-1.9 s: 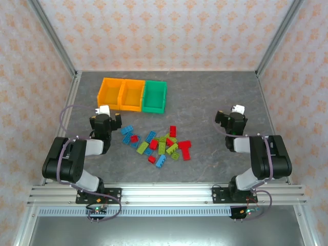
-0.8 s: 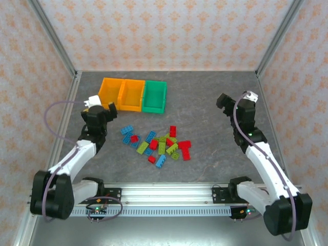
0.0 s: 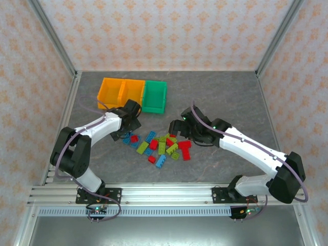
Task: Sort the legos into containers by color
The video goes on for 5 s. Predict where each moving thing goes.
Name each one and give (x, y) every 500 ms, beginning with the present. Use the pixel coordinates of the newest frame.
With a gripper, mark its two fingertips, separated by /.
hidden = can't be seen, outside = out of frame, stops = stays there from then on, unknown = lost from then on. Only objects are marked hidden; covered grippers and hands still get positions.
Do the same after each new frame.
long blue brick: (127, 130) (127, 131) hidden hidden hidden hidden (113, 95) stops
long red brick: (173, 131) hidden hidden (173, 131) (173, 131) (173, 131) (172, 131) hidden (154, 95) (155, 96) (157, 97)
robot's left gripper: (118, 135)/(133, 126) (119, 133)/(132, 127) (120, 131)/(130, 126) (103, 97)/(111, 89) (102, 91)/(113, 81) (116, 101)/(135, 98) (114, 121)/(133, 124) (105, 122)/(125, 126) (103, 121)/(123, 125) (116, 126)/(133, 129) (139, 146)/(148, 150)
robot's right gripper: (173, 129)/(191, 133) (173, 132)/(192, 136) (174, 130)/(192, 135) (176, 128)/(194, 133) (181, 125)/(200, 130) (171, 129)/(188, 132) (169, 131)/(175, 132) (158, 100)/(162, 101) (148, 89)/(155, 89) (162, 99)/(172, 99) (188, 118)/(203, 119)

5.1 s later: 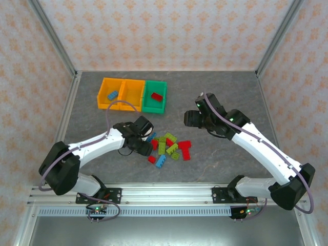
long red brick: (186, 154) (186, 154) (186, 154) (186, 154) (186, 154) (186, 152) (186, 148) (184, 141) (163, 110) (153, 102) (153, 104)
robot's left gripper: (140, 147)/(148, 151) (140, 146)/(148, 149) (142, 144)/(144, 145) (130, 99)/(132, 99) (132, 82)/(139, 83) (137, 94)/(146, 98) (129, 111)/(145, 121) (123, 113)/(140, 123) (116, 110)/(135, 119) (115, 111)/(133, 119) (112, 136)/(125, 136)
robot's right gripper: (188, 118)/(203, 118) (187, 118)/(202, 119) (187, 118)/(201, 119) (186, 117)/(201, 119) (190, 118)/(205, 121) (188, 139)/(201, 141) (181, 151)/(190, 151) (184, 133)/(189, 133) (155, 94)/(160, 94) (151, 92)/(161, 92) (178, 110)/(190, 111)

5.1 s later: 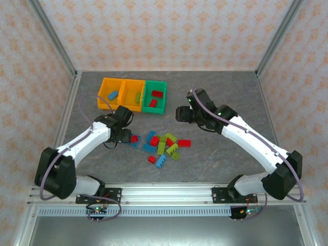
long blue brick: (128, 138) hidden hidden (110, 122) (115, 125) (115, 113) (112, 91) (115, 89) stops
small red brick: (134, 138) (140, 138) (141, 138) (142, 138) (142, 138) (142, 138) (142, 138) (142, 138) (142, 138) hidden hidden
long blue brick: (136, 142) (141, 142) stops
robot's left gripper: (113, 138)/(126, 138) (119, 139)/(132, 139) (117, 131)/(133, 130) (106, 120)/(120, 116) (114, 121)/(119, 119) (113, 119)/(118, 118) (106, 80)/(111, 78) (105, 83)/(116, 79) (104, 113)/(119, 113) (97, 128)/(116, 127) (96, 128)/(115, 127)
robot's right gripper: (179, 113)/(192, 114) (180, 114)/(193, 114) (181, 113)/(193, 114) (181, 113)/(194, 114) (181, 115)/(194, 117) (181, 116)/(194, 117) (182, 115)/(194, 117) (178, 119)/(191, 119) (144, 138)/(154, 130) (139, 141)/(145, 134) (142, 135)/(146, 131)

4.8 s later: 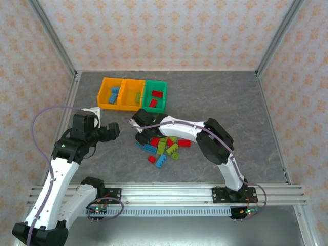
long blue brick: (141, 141) (141, 141) (141, 141) (141, 141) hidden hidden hidden hidden hidden hidden (109, 91)
robot's left gripper: (96, 128)/(115, 127) (96, 128)/(115, 126) (95, 128)/(115, 126) (120, 138)/(135, 139) (130, 144)/(143, 145) (133, 142)/(144, 143) (134, 139)/(139, 139) (106, 91)/(112, 89) (107, 90)/(116, 87) (117, 103)/(129, 105) (108, 129)/(122, 132)
robot's right gripper: (140, 139)/(144, 136) (151, 98)/(156, 97) (147, 92)/(155, 90) (162, 104)/(173, 101) (167, 116)/(179, 114) (167, 117)/(179, 115) (163, 122)/(174, 119) (157, 128)/(168, 125) (163, 126)/(176, 123) (153, 141)/(163, 133) (152, 144)/(158, 138)

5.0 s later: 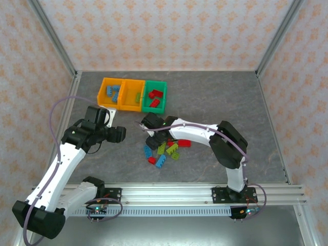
long green brick: (161, 148) (161, 148) (161, 148) (161, 148) (161, 148) (161, 148) (153, 128) (142, 102) (137, 97) (134, 94) (134, 94)
robot's left gripper: (108, 129)/(122, 132) (104, 128)/(119, 130) (105, 128)/(120, 129) (121, 133)/(133, 133) (156, 142)/(166, 144) (158, 142)/(167, 145) (160, 142)/(165, 144) (139, 96)/(144, 96) (129, 83)/(136, 82) (145, 103)/(153, 104) (136, 122)/(146, 128)
robot's right gripper: (152, 144)/(158, 138) (153, 114)/(158, 111) (149, 89)/(157, 87) (164, 86)/(176, 83) (197, 109)/(216, 110) (197, 110)/(216, 111) (197, 111)/(216, 112) (181, 118)/(197, 120) (184, 120)/(200, 122) (183, 132)/(200, 136) (176, 142)/(192, 145)

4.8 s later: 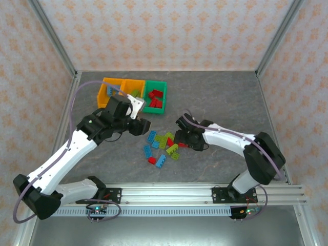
long red brick: (184, 143) hidden hidden hidden (156, 98) stops
long blue brick: (151, 136) (149, 136) (149, 136) (149, 136) (149, 136) (149, 136) (146, 134) (135, 123) (118, 99) (111, 86) (116, 92)
robot's left gripper: (138, 118)/(149, 124) (134, 122)/(144, 129) (128, 122)/(143, 131) (119, 118)/(137, 129) (115, 117)/(135, 126) (131, 130)/(145, 131) (144, 131)/(156, 131) (144, 133)/(149, 133) (106, 85)/(112, 84) (106, 84)/(112, 83) (100, 81)/(110, 78)
robot's right gripper: (179, 141)/(195, 145) (178, 142)/(190, 145) (181, 139)/(191, 141) (159, 102)/(169, 103) (147, 87)/(162, 87) (169, 107)/(185, 106) (178, 124)/(194, 123) (176, 125)/(191, 125) (169, 126)/(184, 126) (174, 126)/(189, 127) (173, 128)/(189, 130)

